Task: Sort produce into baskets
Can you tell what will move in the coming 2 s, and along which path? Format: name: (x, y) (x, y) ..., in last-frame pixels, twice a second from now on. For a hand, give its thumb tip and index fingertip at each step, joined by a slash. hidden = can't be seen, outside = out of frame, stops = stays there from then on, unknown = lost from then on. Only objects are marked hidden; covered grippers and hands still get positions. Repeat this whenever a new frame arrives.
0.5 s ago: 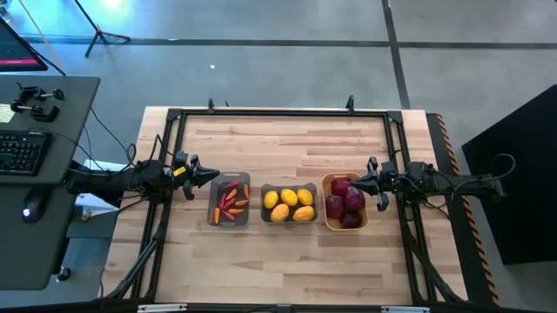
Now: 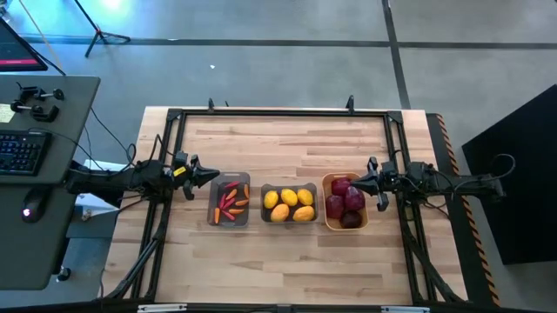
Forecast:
human hand: outside outside (9, 228)/(42, 213) (13, 217)/(37, 203) (17, 205)/(32, 193)

